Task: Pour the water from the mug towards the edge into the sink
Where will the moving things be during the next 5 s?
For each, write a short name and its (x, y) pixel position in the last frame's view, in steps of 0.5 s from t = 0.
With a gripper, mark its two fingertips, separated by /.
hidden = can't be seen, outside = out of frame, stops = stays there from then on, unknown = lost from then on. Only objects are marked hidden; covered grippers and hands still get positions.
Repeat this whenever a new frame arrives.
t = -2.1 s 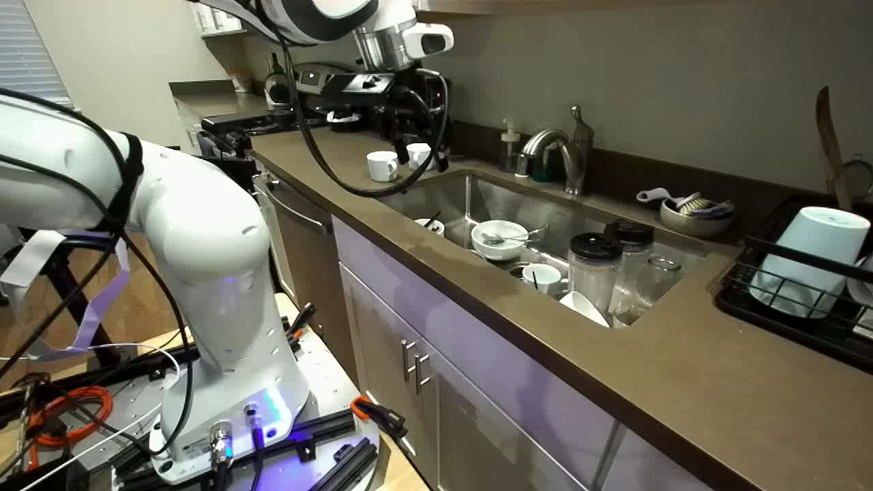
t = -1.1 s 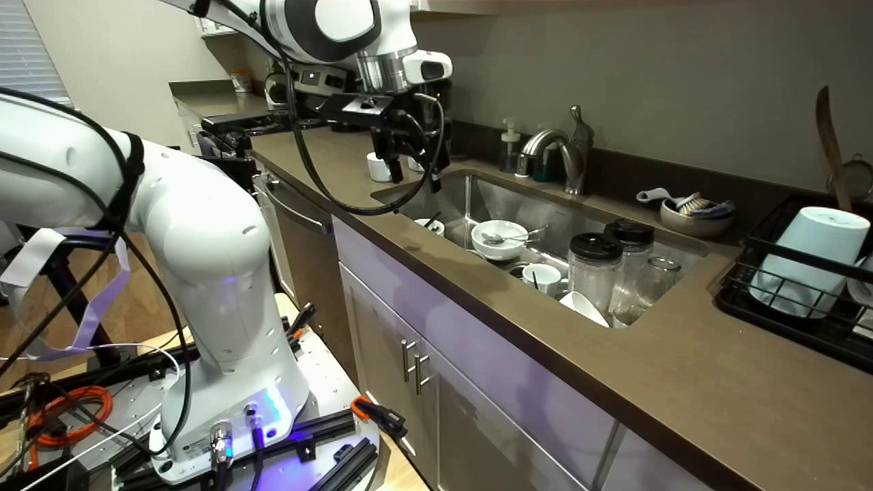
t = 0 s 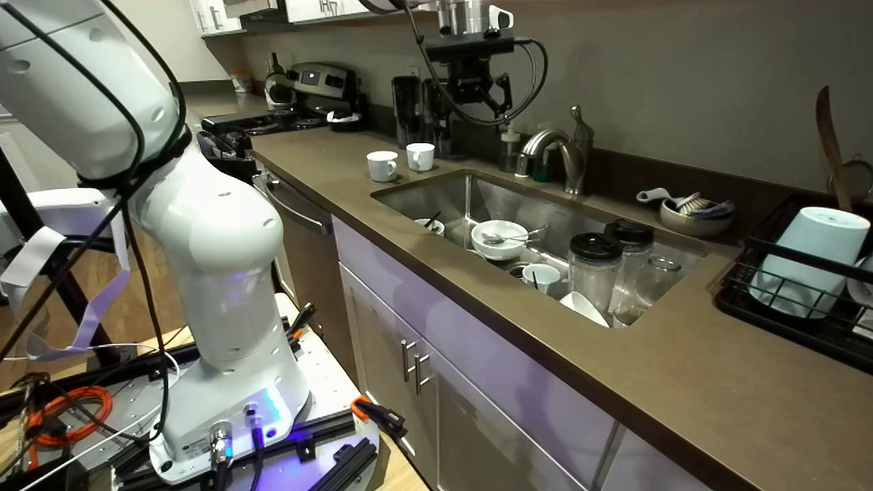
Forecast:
gripper: (497, 134)/(453, 138) (477, 141)/(439, 146) (458, 148)/(425, 153) (438, 155)/(409, 161) (438, 156)/(408, 161) (421, 165)/(394, 170) (422, 163)/(398, 170) (417, 163)/(394, 170) (408, 168)/(384, 172) stops

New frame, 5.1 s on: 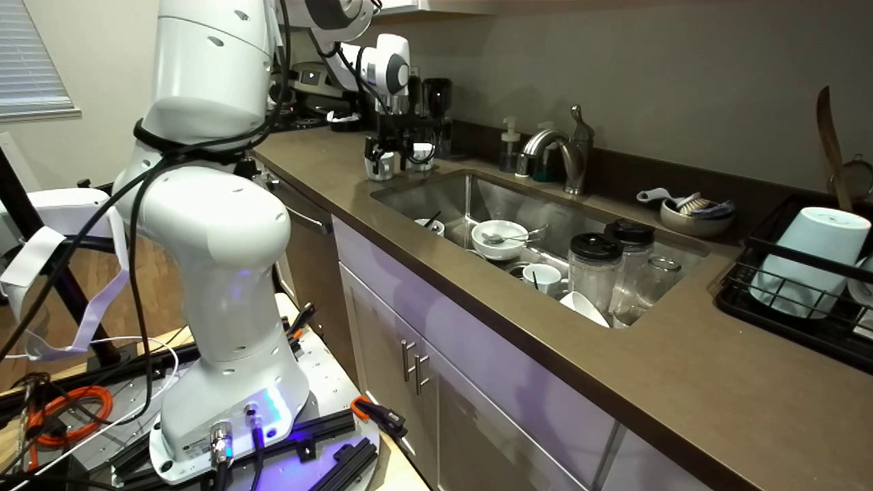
gripper: (403, 170)/(378, 173) (389, 178)/(370, 180) (386, 177)/(371, 179) (387, 179)/(384, 179) (397, 178)/(386, 179) (402, 175)/(386, 177) (405, 172)/(379, 174) (401, 173)/(377, 175) (392, 176)/(377, 178) (386, 178)/(383, 178) (384, 177)/(382, 178)

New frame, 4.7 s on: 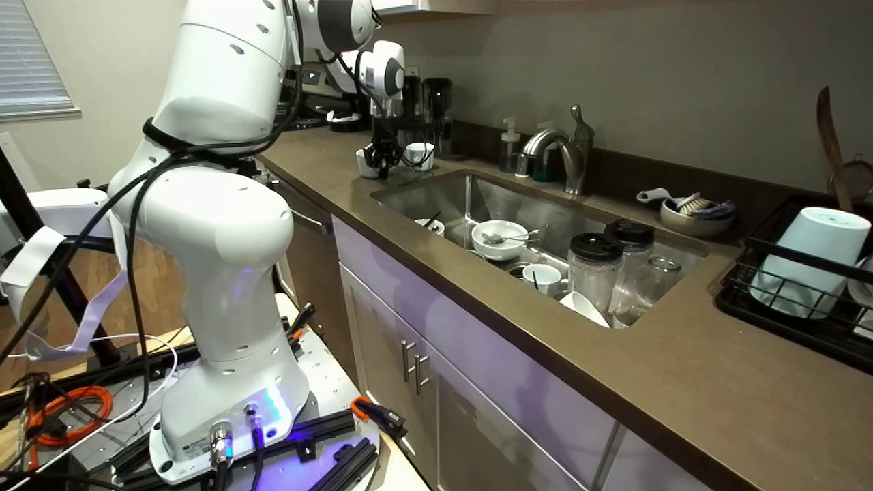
gripper: (385, 179)/(382, 179) (384, 174)/(382, 175) (388, 173)/(383, 173) (398, 173)/(383, 173) (401, 171)/(381, 172) (393, 172)/(380, 173) (387, 173)/(378, 173) (386, 173)/(381, 173) (387, 173)/(382, 173) (393, 170)/(388, 170) (396, 170)/(391, 170)

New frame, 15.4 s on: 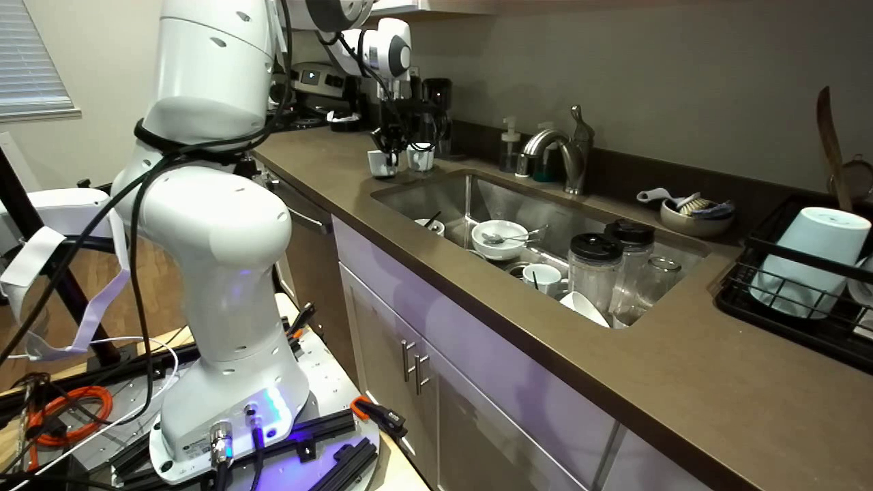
white mug: (382, 162) (381, 161) (381, 159) (383, 158) (388, 159) (397, 161) (397, 167) (400, 169) (417, 170) (436, 173) (446, 175)
gripper: (395, 165)/(391, 165) (395, 162)/(390, 163) (394, 161)/(390, 162) (394, 160)/(389, 160) (402, 160)/(397, 160) (411, 163)/(406, 164) (409, 169)/(404, 170) (410, 171)/(405, 171) (430, 170)/(424, 171) (449, 168)/(443, 169) (462, 167)/(456, 168)

